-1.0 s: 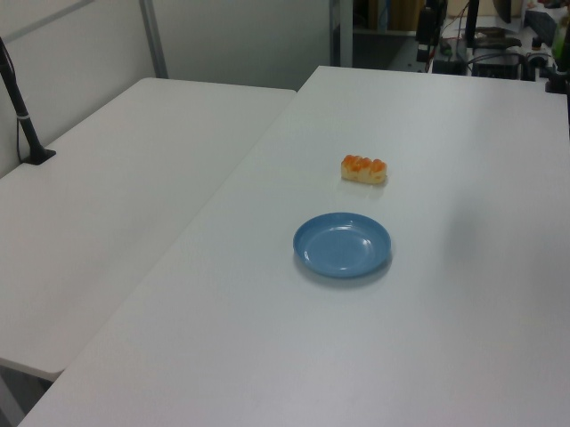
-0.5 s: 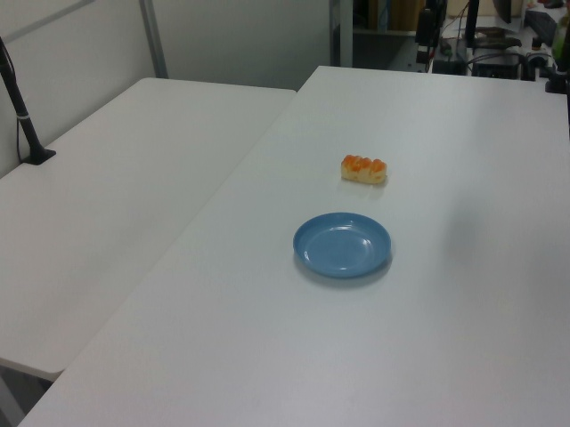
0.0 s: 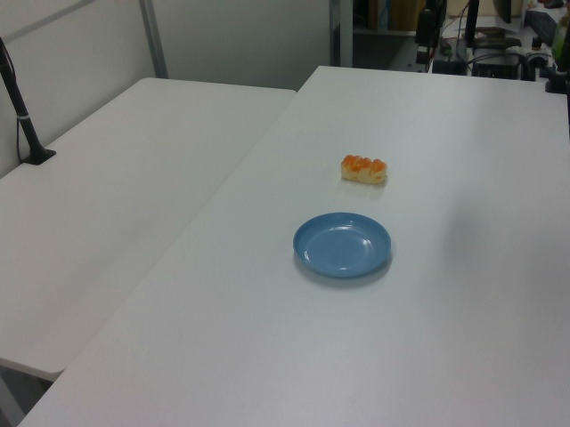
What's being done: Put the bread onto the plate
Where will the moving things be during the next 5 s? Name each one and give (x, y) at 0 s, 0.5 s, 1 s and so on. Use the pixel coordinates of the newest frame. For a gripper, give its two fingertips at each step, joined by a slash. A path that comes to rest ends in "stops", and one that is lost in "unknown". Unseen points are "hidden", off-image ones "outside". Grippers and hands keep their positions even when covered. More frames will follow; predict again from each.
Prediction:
orange-topped bread roll: (363, 170) (363, 170) (363, 170) (363, 170) (363, 170) (363, 170) (363, 170) (363, 170) (363, 169) (360, 156) (358, 160)
gripper: (432, 48)/(422, 63) (432, 48)/(422, 63) (432, 48)/(422, 63) (432, 47)/(422, 63) (431, 49)/(422, 65) (419, 71)/(409, 87) (385, 129)/(372, 146) (378, 153)/(364, 170) (378, 166)/(366, 182) (370, 159)/(363, 167) (371, 162)/(362, 170)

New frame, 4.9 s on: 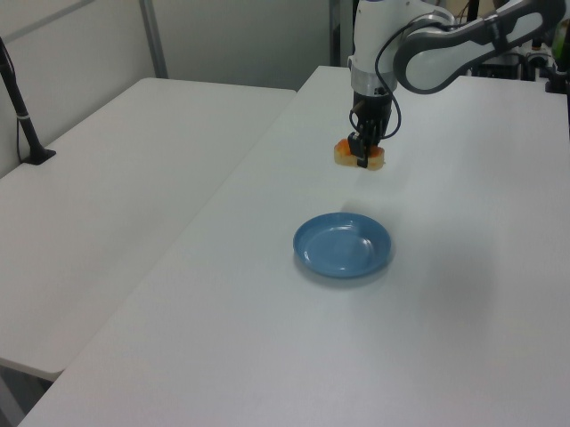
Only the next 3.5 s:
orange-topped bread roll: (359, 155) (354, 195) (343, 223) (338, 238) stops
gripper: (371, 158)/(363, 167) (368, 199)/(357, 208) (354, 226)/(342, 235) (357, 227)/(333, 247) (355, 218)/(328, 239) (389, 129)/(362, 148) (425, 62)/(409, 81) (429, 43)/(420, 61)

